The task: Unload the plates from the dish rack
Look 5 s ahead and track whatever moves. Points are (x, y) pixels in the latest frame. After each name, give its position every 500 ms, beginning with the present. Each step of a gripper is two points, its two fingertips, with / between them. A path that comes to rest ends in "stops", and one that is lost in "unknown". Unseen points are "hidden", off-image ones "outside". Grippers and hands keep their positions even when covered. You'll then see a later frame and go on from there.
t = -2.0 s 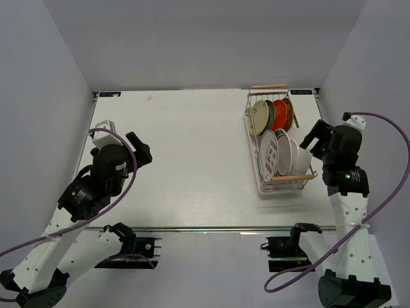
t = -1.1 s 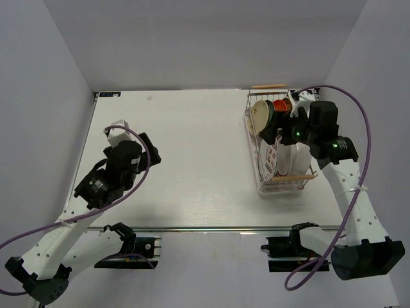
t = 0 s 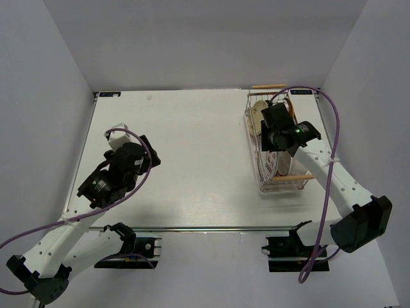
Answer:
white plate with red characters: (268, 155) (270, 155) (270, 143) (260, 128) (223, 142) (206, 143) (207, 145) (207, 147) (201, 147) (198, 150) (197, 151)
robot's left gripper: (132, 161)/(155, 151) (132, 163)/(155, 153) (132, 163)/(155, 153) (134, 162)/(157, 153) (166, 148)/(187, 146) (178, 155)/(194, 156) (185, 153)/(189, 153) (189, 156)/(189, 156) (184, 155)/(184, 155) (182, 157)/(183, 156) (175, 164)/(183, 159)
robot's right gripper: (267, 146)/(279, 145) (278, 147)/(280, 147) (281, 139)/(282, 139) (285, 105)/(286, 105) (237, 131)/(238, 130) (223, 131)/(223, 131) (224, 133)/(225, 133) (235, 123)/(253, 123) (257, 126)/(279, 127) (268, 133)/(291, 134) (269, 139)/(293, 139)

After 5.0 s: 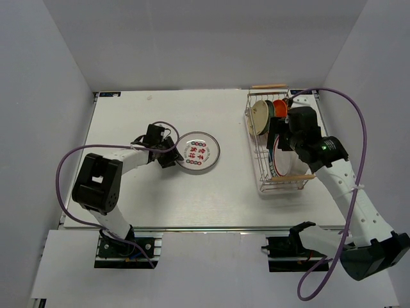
white plate with green and red rim: (279, 154) (279, 154) (279, 154) (281, 150) (281, 125) (244, 128) (220, 140) (206, 145) (198, 146) (194, 148) (195, 150)
robot's left gripper: (175, 164)/(183, 159) (165, 163)/(182, 153) (156, 156)/(174, 146) (152, 157)/(170, 147) (150, 156)/(168, 146) (168, 150)/(185, 144) (185, 150)/(194, 148) (190, 150)/(190, 150) (181, 154)/(181, 154) (178, 155)/(178, 155) (173, 158)/(183, 153)
robot's right gripper: (269, 139)/(293, 139) (273, 148)/(294, 148) (286, 151)/(290, 151) (292, 148)/(294, 148) (298, 123)/(300, 123) (262, 123)/(263, 123) (230, 141)/(231, 141) (228, 138)/(242, 139) (258, 128)/(278, 131) (262, 135)/(283, 139) (264, 137)/(286, 141)

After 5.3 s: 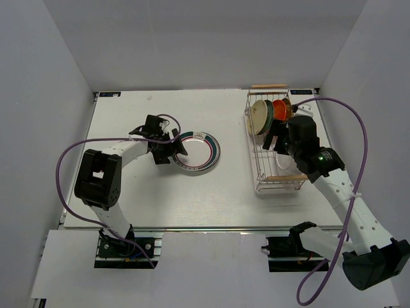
white plate with red characters: (292, 153) (292, 153) (292, 153) (292, 153) (292, 153) (292, 153) (293, 153) (295, 151) (300, 137) (292, 103) (258, 103)
robot's left gripper: (170, 162)/(187, 154) (169, 155)/(186, 148) (169, 150)/(186, 144) (163, 148)/(181, 141) (162, 147)/(180, 140) (164, 147)/(182, 141) (166, 148)/(184, 141) (168, 147)/(185, 141) (168, 147)/(185, 141) (169, 135)/(186, 129) (170, 126)/(187, 118)
robot's right gripper: (265, 139)/(287, 142) (276, 140)/(299, 145) (292, 136)/(316, 141) (287, 134)/(310, 139) (283, 140)/(301, 144) (291, 141)/(297, 143) (295, 142)/(297, 143) (297, 142)/(298, 143) (304, 128)/(305, 128) (298, 96)/(299, 96) (248, 107)/(248, 106)

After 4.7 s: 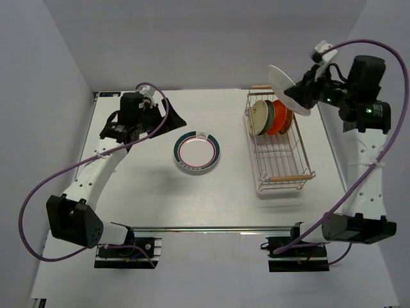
white plate with red characters: (289, 90) (241, 111) (217, 126) (203, 131) (200, 137) (193, 146) (194, 150) (196, 151) stops
robot's left gripper: (169, 130)/(186, 123) (173, 122)/(189, 113) (182, 127)/(195, 117) (189, 132)/(191, 129) (187, 131)/(188, 130) (179, 141)/(180, 140) (177, 145)/(185, 142) (166, 147)/(184, 140) (151, 141)/(171, 133) (145, 146)/(165, 138) (144, 148)/(164, 140)
robot's right gripper: (285, 90)/(286, 89) (235, 118)/(236, 117) (214, 140)/(214, 139) (202, 145)/(202, 143) (202, 161)/(207, 138) (231, 143)/(252, 134) (249, 139)/(271, 136) (259, 136)/(281, 136) (253, 122)/(274, 122) (254, 113)/(273, 114) (254, 113)/(270, 114)

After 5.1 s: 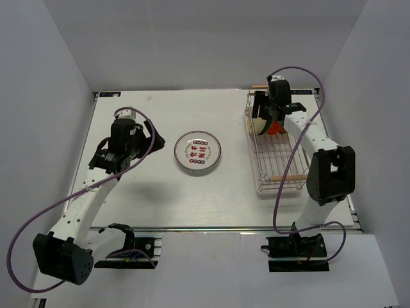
small cream plate: (258, 118) (259, 117) (262, 111) (248, 111) (212, 142) (198, 150) (175, 142) (149, 148) (144, 150) (143, 153) (143, 153)
robot's left gripper: (144, 149)/(164, 140) (144, 150)/(163, 142) (145, 148)/(165, 140) (157, 143)/(175, 137) (174, 145)/(187, 141) (183, 145)/(183, 145) (156, 141)/(156, 141) (132, 153)/(132, 153) (129, 154)/(129, 154) (125, 168)/(135, 158) (119, 155)/(134, 140)
robot's right gripper: (254, 113)/(269, 114) (264, 114)/(267, 114) (271, 108)/(273, 108) (270, 101)/(272, 101) (214, 143)/(214, 144) (209, 144)/(211, 145) (231, 131)/(249, 132) (255, 131)/(276, 133) (262, 126)/(282, 130) (260, 114)/(279, 117) (265, 114)/(274, 115)

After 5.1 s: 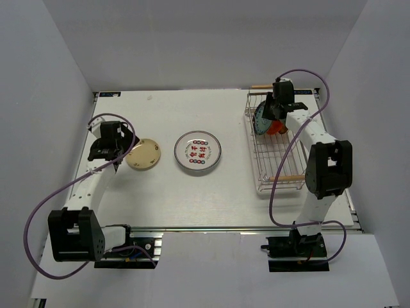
small blue-green patterned plate: (263, 117) (267, 113) (264, 108) (239, 123) (206, 147) (184, 145) (146, 146) (142, 148) (143, 152) stops
robot's left gripper: (118, 154)/(133, 139) (117, 150)/(133, 135) (133, 143)/(149, 131) (171, 139)/(182, 134) (186, 147)/(187, 147) (169, 145)/(170, 144) (131, 152)/(132, 152) (129, 156)/(130, 155) (125, 164)/(135, 152) (124, 159)/(140, 144) (125, 151)/(141, 137)
robot's right gripper: (266, 114)/(274, 115) (271, 113)/(273, 113) (283, 96)/(285, 96) (226, 134)/(227, 134) (208, 146)/(209, 146) (212, 144)/(226, 145) (237, 139)/(256, 138) (240, 141)/(260, 141) (245, 141)/(265, 141) (266, 124)/(287, 126) (270, 121)/(291, 124)

